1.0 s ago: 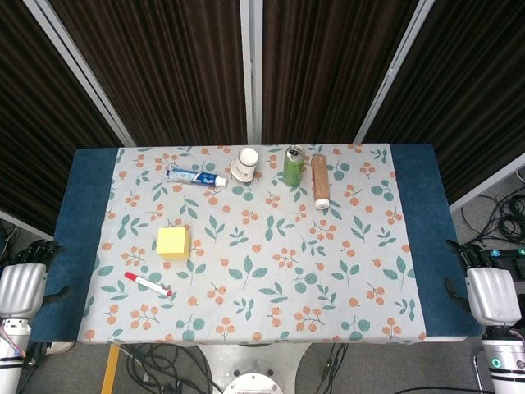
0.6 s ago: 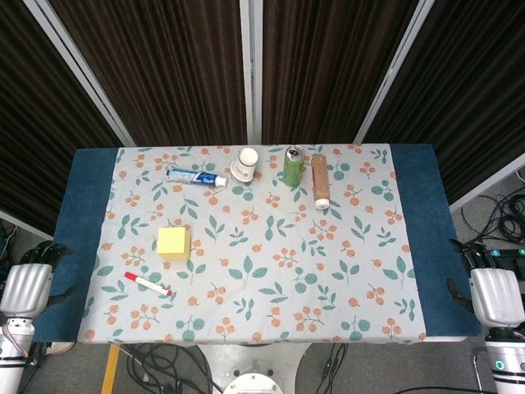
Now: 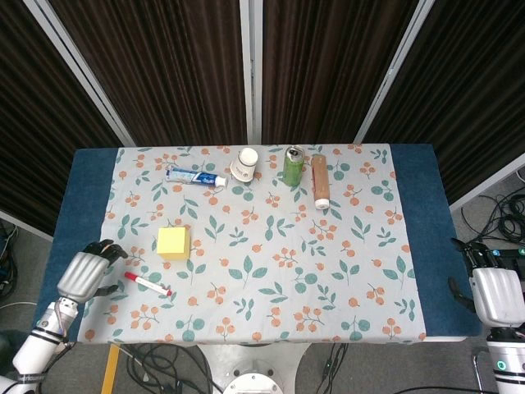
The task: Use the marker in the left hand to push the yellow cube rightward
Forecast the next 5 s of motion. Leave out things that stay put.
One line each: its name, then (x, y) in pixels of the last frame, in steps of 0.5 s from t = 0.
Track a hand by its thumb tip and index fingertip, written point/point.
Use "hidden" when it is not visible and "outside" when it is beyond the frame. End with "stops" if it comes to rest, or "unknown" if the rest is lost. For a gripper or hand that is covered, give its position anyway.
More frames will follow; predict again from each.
red and white marker: (148, 284) (148, 284) (148, 284) (148, 284) (149, 284) (146, 281) (129, 266) (125, 254) (142, 246) (165, 242) (187, 241)
yellow cube: (173, 243) (173, 243) (173, 243) (173, 243) (173, 243) (173, 243) (173, 243) (173, 243) (178, 243) (200, 241) (222, 242)
left hand: (117, 286)/(127, 257) (128, 290)/(138, 265) (132, 284)/(139, 270) (135, 283)/(144, 272) (138, 284)/(144, 274) (133, 283)/(138, 272) (117, 272)/(119, 262) (113, 259)/(114, 249) (129, 251)/(132, 241) (152, 246)/(156, 237) (175, 243)/(179, 234)
right hand: (450, 277)/(451, 239) (451, 278)/(453, 240) (453, 279)/(454, 240) (454, 279)/(456, 240) (454, 280)/(456, 240) (454, 280)/(457, 240) (455, 279)/(459, 240) (456, 279)/(460, 239) (459, 280)/(462, 240) (461, 280)/(465, 241) (462, 282)/(466, 242)

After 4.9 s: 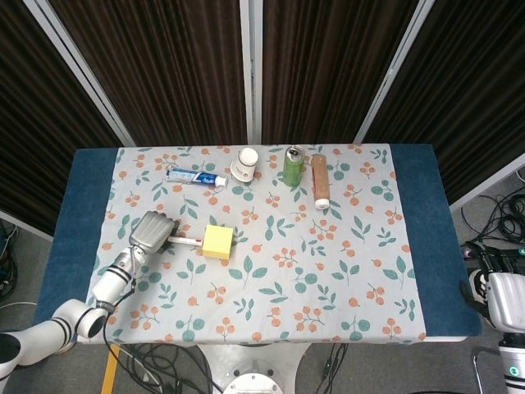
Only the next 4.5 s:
red and white marker: (182, 240) (207, 242) (194, 241) (217, 244) (234, 240) (244, 235) (203, 230) (176, 244) stops
yellow cube: (217, 242) (242, 243) (242, 243) (251, 242) (270, 239) (282, 236) stops
left hand: (170, 243)/(174, 234) (194, 244)/(198, 235) (182, 243)/(186, 234) (203, 245)/(207, 236) (223, 242)/(226, 232) (233, 238)/(237, 228) (191, 235)/(194, 225) (163, 247)/(167, 233) (123, 244)/(124, 214) (67, 274)/(57, 232)

